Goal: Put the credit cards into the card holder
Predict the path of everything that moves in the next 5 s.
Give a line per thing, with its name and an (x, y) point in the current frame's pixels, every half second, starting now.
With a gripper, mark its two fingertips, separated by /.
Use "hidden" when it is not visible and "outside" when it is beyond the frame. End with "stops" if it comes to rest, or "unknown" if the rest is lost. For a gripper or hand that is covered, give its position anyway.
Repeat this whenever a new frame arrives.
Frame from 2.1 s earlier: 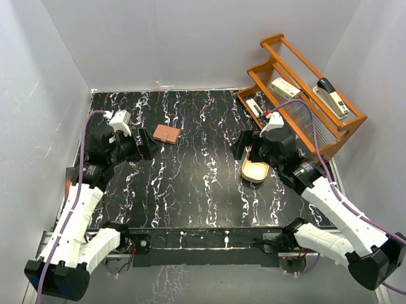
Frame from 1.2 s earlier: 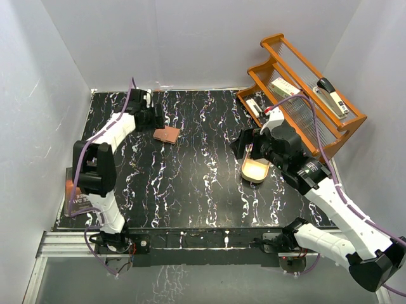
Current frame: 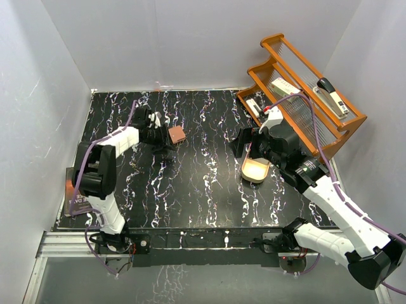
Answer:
brown leather card holder: (173, 136) (173, 137) (175, 138) (179, 146) (183, 158) (182, 171) (183, 181) (182, 181) (182, 181) (183, 183) (184, 184)
robot's left gripper: (167, 152)/(175, 149) (159, 127)/(173, 126) (164, 133)/(174, 133) (171, 148)/(172, 148) (174, 162)/(175, 162) (173, 177)/(174, 177) (174, 184)/(175, 184) (174, 186)/(175, 185) (174, 186)/(175, 186) (175, 188)/(175, 187) (175, 190)/(176, 190)
robot's right gripper: (230, 143)/(253, 140) (229, 144)/(252, 141) (228, 144)/(251, 142) (228, 145)/(250, 143) (229, 155)/(238, 156) (215, 171)/(223, 172) (193, 183)/(201, 182) (182, 184)/(190, 184) (182, 182)/(190, 181) stops

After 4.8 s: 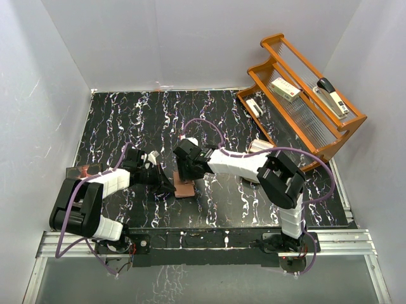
brown leather card holder: (184, 184) (184, 185) (184, 186) (183, 185) (184, 185) (184, 184) (185, 183) (185, 184) (178, 184) (178, 184) (175, 182)
robot's left gripper: (175, 190)/(176, 189) (174, 190)/(175, 190) (174, 191)/(175, 190) (174, 190)/(175, 189) (174, 189)/(175, 189) (175, 188)/(176, 188) (175, 189)/(176, 188) (169, 190)/(179, 183) (167, 181)/(179, 175) (167, 183)/(177, 179) (169, 181)/(174, 179)
robot's right gripper: (182, 180)/(191, 179) (186, 181)/(194, 180) (196, 180)/(199, 180) (190, 184)/(196, 183) (184, 186)/(192, 184) (188, 183)/(192, 182) (194, 177)/(196, 176) (194, 176)/(195, 176) (183, 177)/(184, 177) (184, 175)/(185, 175) (188, 174)/(189, 173)

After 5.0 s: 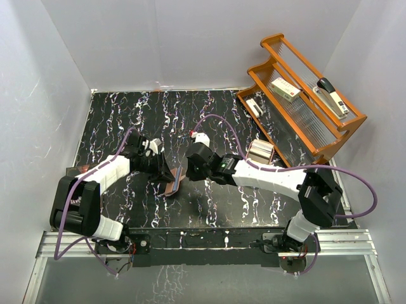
brown leather card holder: (175, 182) (187, 184) (188, 184) (193, 183) (194, 183) (196, 183) (195, 185) (194, 186) stops
robot's left gripper: (169, 181)/(174, 179) (170, 179)/(179, 173) (169, 182)/(179, 176) (173, 184)/(182, 178) (179, 183)/(184, 179) (184, 180)/(184, 179) (182, 179)/(183, 179) (181, 182)/(182, 182) stops
robot's right gripper: (188, 174)/(189, 173) (190, 169)/(191, 169) (209, 176)/(210, 176) (219, 179)/(220, 179) (220, 181)/(221, 180) (221, 182)/(222, 182) (203, 178)/(214, 177) (193, 177)/(206, 175) (185, 183)/(199, 181) (185, 190)/(195, 189) (181, 188)/(194, 186)

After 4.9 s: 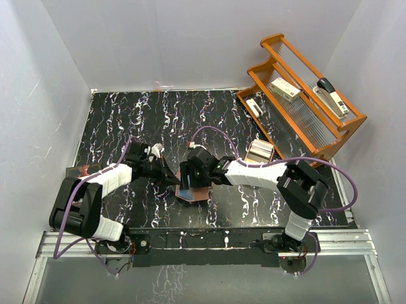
robot's right gripper: (181, 188)/(194, 186) (183, 188)/(196, 187) (190, 183)/(208, 180) (189, 177)/(197, 176) (188, 189)/(198, 187) (191, 189)/(197, 189) (192, 188)/(200, 186) (204, 161)/(213, 157) (236, 142)/(247, 136) (248, 150)/(258, 141) (253, 154)/(264, 143)

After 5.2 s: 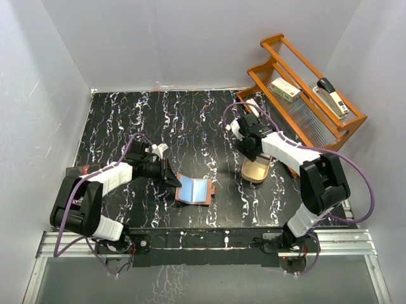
grey credit card with black stripe: hidden hidden hidden hidden hidden hidden (228, 150) (201, 169) (198, 182) (200, 185) (201, 185)
robot's right gripper: (255, 155)/(264, 144) (254, 153)/(264, 142) (257, 159)/(265, 148) (259, 155)/(264, 148) (260, 152)/(262, 149) (256, 152)/(257, 151) (230, 148)/(231, 148) (199, 171)/(200, 171) (200, 182)/(201, 182) (202, 185)/(203, 185) (204, 185)/(205, 185)

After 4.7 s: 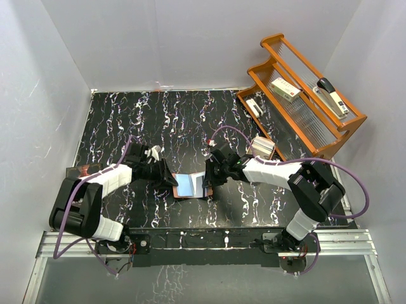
robot's right gripper: (204, 185)/(205, 185) (203, 184)/(204, 184) (202, 183)/(203, 183) (197, 185)/(198, 185) (198, 186)/(199, 187) (198, 187)/(199, 187) (198, 187)/(199, 188) (198, 185)/(200, 185) (199, 185)/(200, 186) (198, 186)/(199, 186) (195, 184)/(200, 185)

